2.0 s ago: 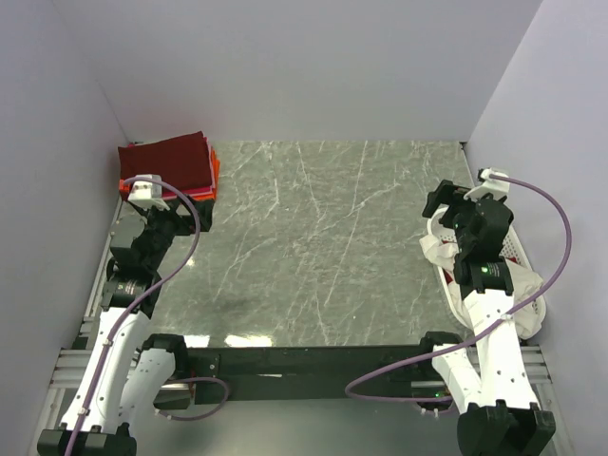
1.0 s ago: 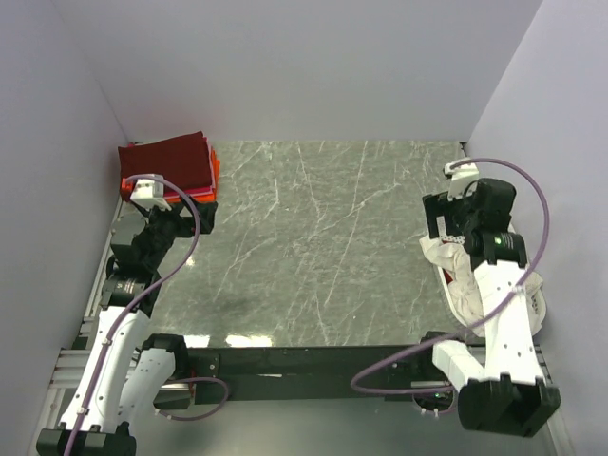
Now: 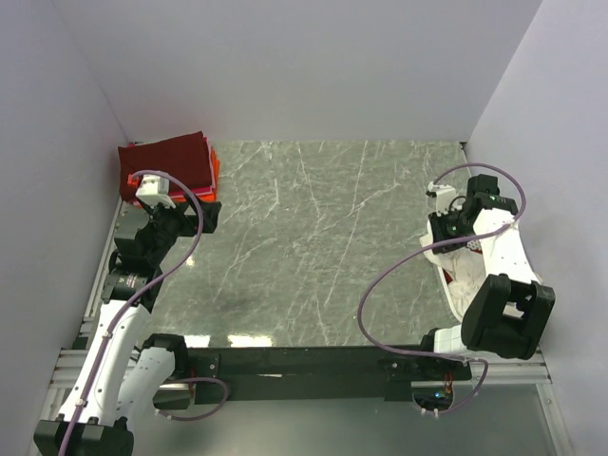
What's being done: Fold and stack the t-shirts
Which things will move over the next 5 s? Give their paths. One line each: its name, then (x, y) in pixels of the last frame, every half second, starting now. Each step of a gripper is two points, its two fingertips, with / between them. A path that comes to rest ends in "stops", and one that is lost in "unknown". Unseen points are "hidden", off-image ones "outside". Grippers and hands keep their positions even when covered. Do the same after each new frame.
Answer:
white t-shirt: (485, 284) (482, 259) (478, 224) (469, 186) (433, 163) (381, 168) (364, 160) (336, 185) (321, 225) (318, 234) (318, 235)
robot's left gripper: (189, 203)/(219, 203) (189, 203)/(219, 203) (189, 203)/(219, 203) (190, 202)/(221, 203) (230, 208)/(251, 222) (329, 243)/(342, 267) (349, 228)/(349, 228) (252, 222)/(271, 232) (241, 238)/(272, 253) (249, 255)/(276, 255) (253, 269)/(273, 268)
robot's right gripper: (434, 251)/(436, 251) (458, 212)/(458, 212) (514, 126)/(514, 126) (528, 53)/(528, 53) outside (409, 23)/(409, 23) (401, 33)/(401, 33) (340, 64)/(340, 64) (334, 191)/(349, 180) (366, 247)/(376, 235) (360, 283)/(366, 269)

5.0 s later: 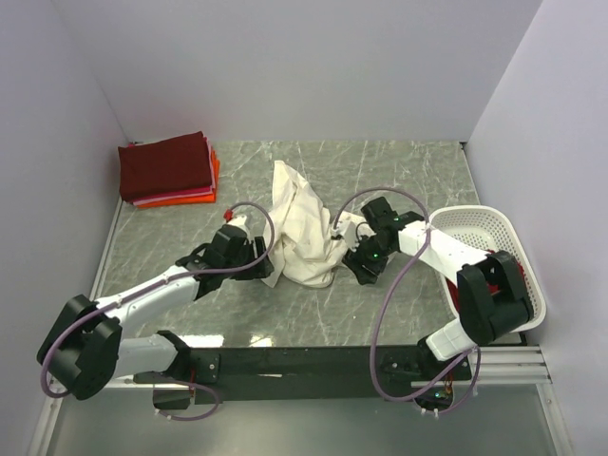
white t-shirt: (318, 235) (318, 235) (318, 235) (319, 232) (325, 220) (376, 210) (355, 213) (293, 287) stops
robot's left gripper: (253, 269)/(273, 268) (279, 278)/(298, 283) (295, 279)/(314, 287) (307, 276)/(307, 277) (311, 236)/(311, 236) (372, 163)/(372, 163) (267, 221)/(267, 221) (210, 275)/(226, 256) (241, 229)/(267, 222) (255, 199)/(270, 197) (255, 203)/(270, 204)
robot's right gripper: (360, 283)/(366, 269) (354, 277)/(361, 264) (355, 273)/(358, 269) (355, 271)/(355, 271) (371, 223)/(371, 223) (455, 101)/(455, 101) (304, 84)/(304, 84) (268, 201)/(277, 191) (322, 232)/(329, 223) (369, 288)/(373, 275) (374, 313)/(377, 299)

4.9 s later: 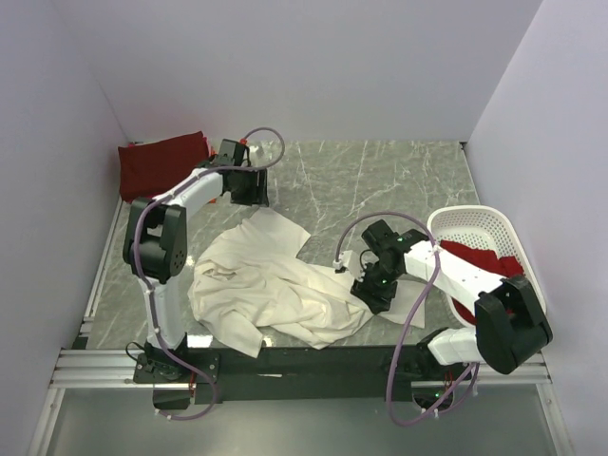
white t-shirt: (293, 287) (293, 287) (293, 287) (290, 284) (287, 276) (286, 271) stops
robot's left gripper: (253, 205)/(269, 206) (261, 206)/(270, 207) (269, 208)/(269, 208) (248, 198)/(248, 198) (239, 185)/(239, 185) (231, 173)/(231, 173) (234, 177)/(234, 177) stops
robot's right gripper: (373, 313)/(377, 298) (378, 314)/(382, 299) (378, 313)/(382, 299) (378, 315)/(381, 301) (378, 281)/(378, 281) (367, 223)/(371, 218) (384, 222)/(390, 217) (393, 233)/(395, 231) (393, 213)/(397, 210) (391, 213)/(399, 208) (394, 215)/(395, 214)

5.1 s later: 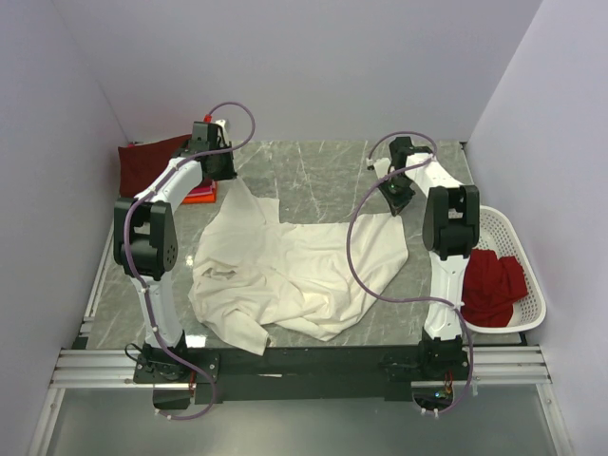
white t-shirt: (289, 267) (292, 228) (294, 160) (297, 200) (298, 250) (292, 247) (291, 219) (254, 230) (385, 291) (397, 335) (395, 336)
robot's left gripper: (236, 176)/(236, 176) (233, 156)/(233, 156) (159, 54)/(159, 54) outside (201, 132)/(201, 132) (212, 141)/(212, 141) (189, 110)/(189, 110) outside (53, 92)/(53, 92) (223, 158)/(229, 156) (316, 244)/(324, 243)
robot's right gripper: (395, 215)/(395, 215) (400, 180)/(400, 180) (456, 105)/(456, 105) outside (409, 154)/(409, 154) (389, 170)/(389, 170) (414, 139)/(414, 139) (574, 108)/(574, 108) (502, 98)/(502, 98) (400, 165)/(400, 165) (405, 161)/(405, 161)

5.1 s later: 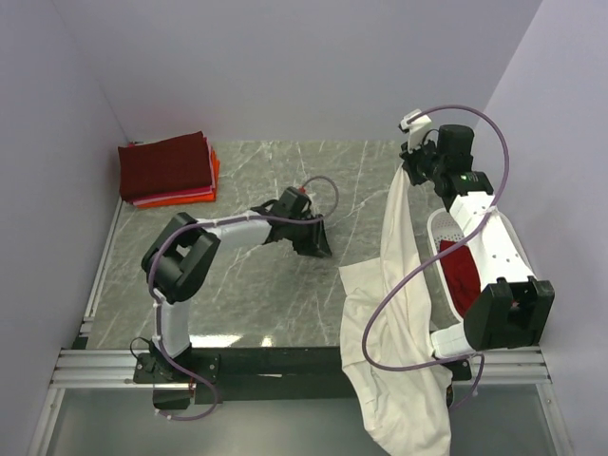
white t-shirt: (395, 336) (395, 336) (395, 336) (395, 336) (376, 304) (335, 229) (312, 179) (291, 265) (300, 276) (289, 250) (279, 233)
robot's left gripper: (322, 255)/(330, 254) (336, 266)/(345, 266) (343, 271)/(350, 271) (343, 270)/(343, 270) (319, 232)/(319, 232) (247, 112)/(247, 112) (100, 88)/(100, 88) (134, 90)/(134, 90) (203, 149)/(203, 149) (200, 137)/(200, 137) (174, 128)/(174, 128)
robot's right gripper: (405, 165)/(405, 165) (407, 169)/(407, 169) (409, 169)/(409, 169) (410, 169)/(410, 169) (414, 161)/(414, 161) (443, 121)/(443, 121) (515, 128)/(515, 128) (473, 117)/(473, 117) (393, 162)/(393, 162) (388, 152)/(388, 152) (386, 144)/(386, 144)

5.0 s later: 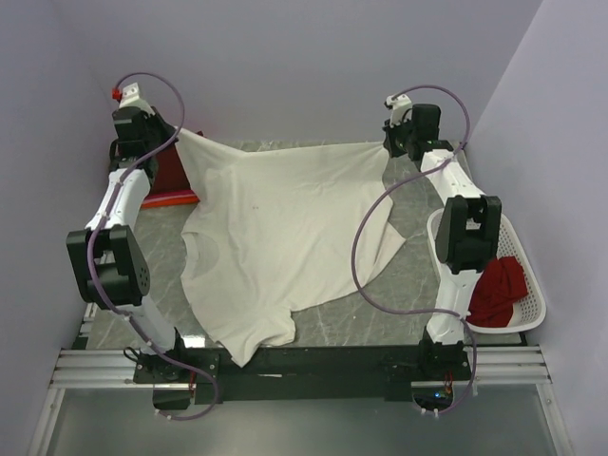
white t-shirt: (279, 233) (271, 202) (272, 212) (283, 258) (287, 258) (284, 252) (285, 255) (285, 259) (286, 262) stops
robot's left gripper: (174, 128)/(174, 128) (106, 79)/(106, 79) outside (126, 111)/(126, 111) (186, 165)/(186, 165) (180, 147)/(180, 147) (176, 154)/(176, 154) (183, 177)/(183, 177) (186, 196)/(186, 196) (183, 202)/(183, 202) (190, 216)/(190, 216)
robot's right gripper: (386, 144)/(386, 144) (453, 91)/(453, 91) (575, 107)/(575, 107) (430, 120)/(430, 120) (369, 156)/(369, 156) (371, 146)/(371, 146) (376, 150)/(376, 150) (382, 166)/(382, 166) stops

